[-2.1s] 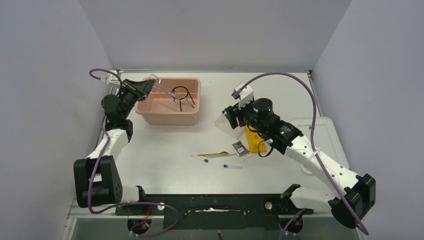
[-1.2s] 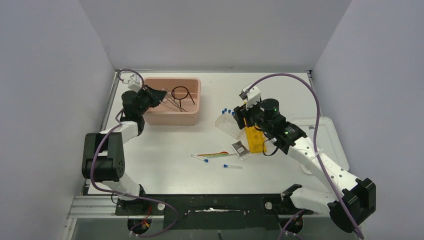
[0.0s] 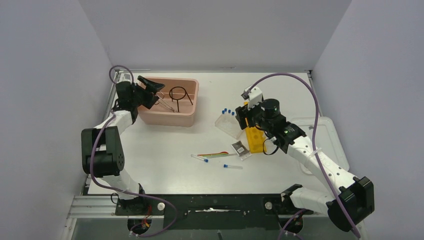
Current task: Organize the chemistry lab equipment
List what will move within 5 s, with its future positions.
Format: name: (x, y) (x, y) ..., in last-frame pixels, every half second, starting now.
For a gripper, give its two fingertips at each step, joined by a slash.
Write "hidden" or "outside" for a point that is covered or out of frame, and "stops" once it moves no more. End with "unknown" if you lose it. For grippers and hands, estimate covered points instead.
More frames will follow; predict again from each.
blue-capped test tube: (199, 158) (199, 158) (199, 158) (199, 158) (199, 158) (199, 158) (200, 158) (202, 153) (206, 141) (206, 131) (205, 122)
robot's left gripper: (158, 97)/(164, 85) (157, 92)/(159, 80) (173, 81)/(184, 76) (157, 101)/(171, 97) (152, 116)/(162, 108) (155, 115)/(163, 107) (155, 115)/(163, 107) (156, 116)/(163, 108) (156, 117)/(164, 108) (164, 113)/(170, 105) (186, 113)/(191, 108)
robot's right gripper: (237, 116)/(249, 108) (236, 118)/(249, 110) (234, 124)/(246, 116) (211, 153)/(219, 144) (205, 155)/(212, 146) (201, 159)/(207, 151) (203, 161)/(207, 155) (204, 159)/(206, 156) (210, 146)/(212, 143) (209, 138)/(212, 135) (207, 125)/(210, 122)

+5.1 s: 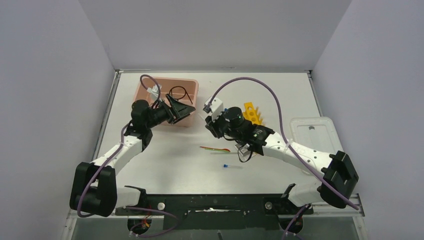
blue-capped test tube: (205, 120) (205, 120) (206, 120) (206, 119) (207, 119) (210, 116) (214, 106) (212, 100) stops
robot's left gripper: (190, 113)/(195, 108) (200, 112)/(204, 109) (202, 110)/(205, 108) (203, 111)/(205, 110) (204, 112)/(205, 111) (206, 109)/(207, 108) (214, 95)/(214, 94) (210, 94)/(209, 93) stops
robot's right gripper: (207, 125)/(209, 122) (206, 125)/(209, 122) (207, 124)/(209, 121) (207, 123)/(209, 120) (207, 124)/(210, 121) (208, 122)/(221, 110) (217, 104)/(234, 91) (222, 95)/(231, 88) (213, 101)/(221, 93) (210, 98)/(217, 92) (210, 99)/(217, 92)

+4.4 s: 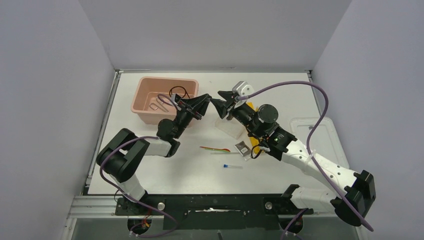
blue-capped test tube: (211, 97) (212, 96) (212, 95) (213, 94) (214, 93) (221, 89) (237, 90) (236, 104) hidden hidden hidden
robot's left gripper: (210, 96)/(208, 94) (210, 94)/(208, 93) (210, 92)/(208, 90) (210, 91)/(208, 89) (210, 90)/(208, 88) (215, 94)/(207, 87) (215, 95)/(215, 90) (199, 96)/(206, 93) (191, 95)/(201, 94) stops
robot's right gripper: (211, 98)/(218, 92) (210, 99)/(217, 93) (211, 98)/(219, 91) (215, 94)/(221, 89) (216, 93)/(219, 90) (221, 90)/(224, 88) (240, 89)/(244, 88) (237, 112)/(240, 111) stops

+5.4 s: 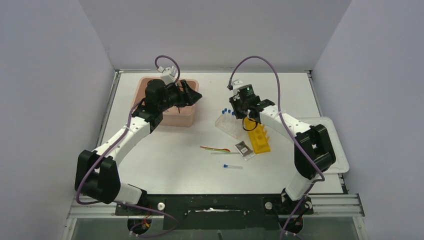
robot's left gripper: (192, 95)/(201, 95) (192, 96)/(201, 95) (192, 96)/(201, 96) (206, 111)/(220, 114) (189, 108)/(203, 109) (188, 111)/(201, 111) stops
robot's right gripper: (236, 113)/(238, 112) (234, 114)/(239, 111) (235, 109)/(239, 107) (227, 123)/(234, 118) (225, 157)/(233, 149) (224, 163)/(233, 153) (223, 169)/(231, 160) (224, 169)/(231, 162) (225, 165)/(230, 159) stops

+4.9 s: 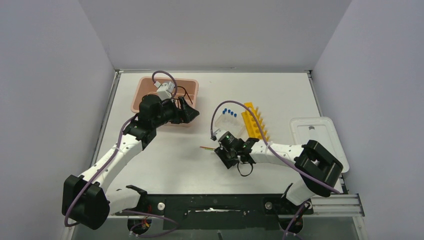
blue-capped test tube: (233, 166) (233, 166) hidden (219, 102) (213, 106) (210, 108) (211, 107) (213, 105) (216, 102) (220, 105) (222, 110)
robot's left gripper: (186, 112)/(198, 112) (186, 112)/(198, 112) (182, 108)/(193, 108) (196, 109)/(198, 119) (206, 112)/(207, 121) (209, 107)/(210, 116) (214, 112)/(214, 117) (213, 113)/(213, 116) (218, 108)/(218, 110) (220, 110)/(221, 113) (222, 116)/(222, 119)
robot's right gripper: (226, 163)/(231, 158) (227, 161)/(230, 159) (227, 140)/(230, 138) (218, 97)/(221, 95) (210, 98)/(211, 95) (206, 101)/(207, 98) (206, 101)/(207, 98) (208, 104)/(210, 96) (215, 105)/(223, 92) (231, 112)/(243, 99) (227, 110)/(236, 102)

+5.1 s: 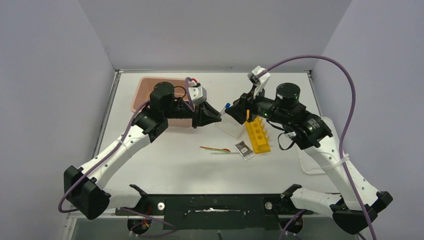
blue-capped test tube: (223, 111) (223, 111) (224, 111) (234, 106) (237, 109) (239, 115) (239, 116) (238, 119) stops
robot's left gripper: (222, 116)/(222, 119) (222, 116)/(222, 119) (219, 110)/(222, 124) (193, 101)/(204, 106) (189, 103)/(201, 103) stops
robot's right gripper: (226, 109)/(233, 102) (225, 106)/(230, 101) (227, 104)/(229, 101) (232, 97)/(235, 95) (240, 114)/(244, 112) (240, 112)/(243, 111) (239, 113)/(242, 111) (238, 113)/(241, 112) stops

